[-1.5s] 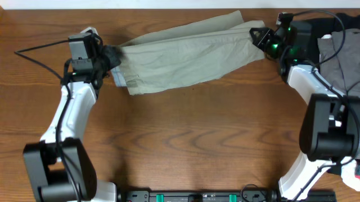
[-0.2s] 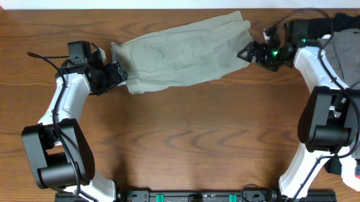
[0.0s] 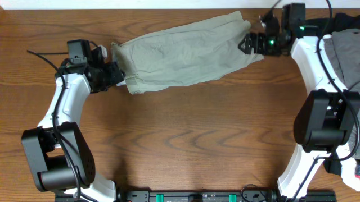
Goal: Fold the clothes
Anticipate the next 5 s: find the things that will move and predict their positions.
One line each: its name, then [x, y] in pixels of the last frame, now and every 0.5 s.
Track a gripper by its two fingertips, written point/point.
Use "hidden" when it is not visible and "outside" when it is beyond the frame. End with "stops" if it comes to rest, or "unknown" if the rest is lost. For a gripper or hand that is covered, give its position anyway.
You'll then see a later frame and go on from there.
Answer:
khaki shorts: [186, 55] [187, 61] [188, 68] [189, 72] [188, 76] [188, 76] [189, 76] stops
robot's left gripper: [116, 78]/[125, 74] [128, 83]/[143, 79] [136, 91]/[136, 90] [117, 94]/[119, 93] [110, 81]/[120, 79] [134, 91]/[140, 90] [136, 95]/[142, 94] stops
robot's right gripper: [239, 44]/[256, 46] [236, 48]/[246, 49] [244, 69]/[244, 69] [246, 89]/[248, 89] [242, 54]/[248, 54] [227, 55]/[241, 56] [242, 53]/[255, 53] [248, 53]/[258, 54] [243, 52]/[244, 52] [255, 38]/[255, 38] [259, 47]/[264, 49]

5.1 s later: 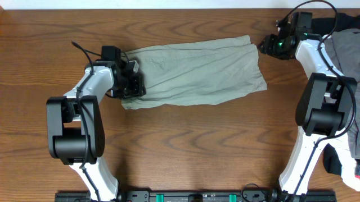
khaki shorts: [191, 74] [190, 74] [194, 75] [205, 76] stops
robot's left gripper: [136, 94]/[146, 93] [140, 90]/[144, 89] [142, 74]/[143, 74] [157, 62]/[159, 62] [171, 70]/[171, 70] [156, 66]/[157, 66] [141, 65]/[146, 64] [151, 85]/[157, 85] [151, 97]/[156, 97] [121, 73]/[144, 71] [113, 86]/[130, 75]
robot's right gripper: [258, 47]/[268, 51] [244, 74]/[246, 75] [260, 86]/[262, 86] [249, 78]/[252, 79] [232, 77]/[235, 77] [233, 100]/[236, 100] [237, 100]/[239, 100] [249, 61]/[250, 61] [250, 71]/[250, 72] [253, 65]/[254, 65] [228, 83]/[229, 83]

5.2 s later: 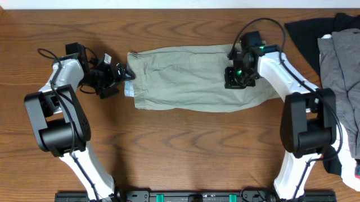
khaki shorts: [204, 78] [204, 78] [204, 82] [170, 79] [147, 75] [165, 73] [176, 75] stops
robot's left gripper: [119, 90]/[134, 78] [138, 87]/[151, 79] [152, 90]/[154, 89] [108, 84]/[108, 84] [96, 56]/[97, 56] [153, 51]/[154, 51] [182, 65]/[189, 66] [174, 61]/[184, 61] [146, 78]/[156, 76] [149, 96]/[158, 94] [152, 94]/[162, 92]
robot's right gripper: [226, 87]/[227, 87] [227, 93]/[228, 93] [228, 94]/[228, 94] [240, 83]/[240, 83] [240, 82]/[240, 82] [240, 82]/[240, 82] [240, 82]/[240, 82] [237, 81]/[237, 82] [201, 74]/[202, 74] [205, 86]/[207, 86] [198, 81]/[198, 81]

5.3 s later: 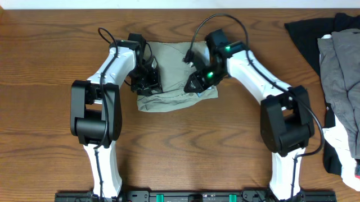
khaki shorts: [175, 76] [175, 76] [175, 76] [175, 76] [175, 74] [161, 64] [110, 45] [107, 54] [114, 57] stops
robot's left gripper: [153, 94]/[163, 92] [140, 87]/[155, 81] [131, 82]/[150, 74] [131, 81]/[149, 74] [152, 76]/[157, 73] [134, 55]/[134, 55] [83, 50]/[83, 50] [87, 83]/[89, 81] [108, 84]/[113, 79] [90, 47]/[91, 47] [112, 67]/[113, 67]
robot's right gripper: [186, 92]/[187, 91] [204, 94]/[206, 94] [203, 81]/[208, 79] [206, 71]/[211, 70] stops

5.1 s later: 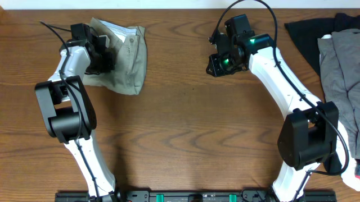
khaki shorts: [112, 58] [98, 56] stops
robot's left gripper: [110, 67]/[110, 67] [93, 66]/[94, 66] [86, 65]/[99, 59] [82, 71]/[102, 67] [44, 86]/[86, 79] [51, 83]/[90, 77] stops
robot's right gripper: [207, 71]/[212, 70] [208, 72]/[212, 71] [217, 67]/[225, 67] [251, 52]/[262, 53] [283, 51]/[322, 48] [285, 70]/[324, 68] [290, 73]/[332, 70] [275, 113]/[312, 110] [263, 119]/[296, 115] [252, 118]/[282, 112] [252, 118]/[281, 112]

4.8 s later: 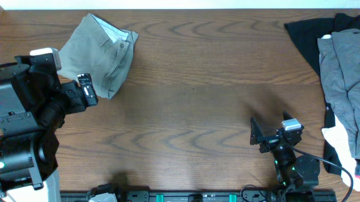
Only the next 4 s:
robot's left gripper: [51, 83]/[90, 77] [51, 83]/[90, 77] [50, 83]/[90, 77] [58, 82]/[96, 78] [79, 112]/[113, 110] [88, 119]/[119, 117] [94, 118]/[124, 116] stops

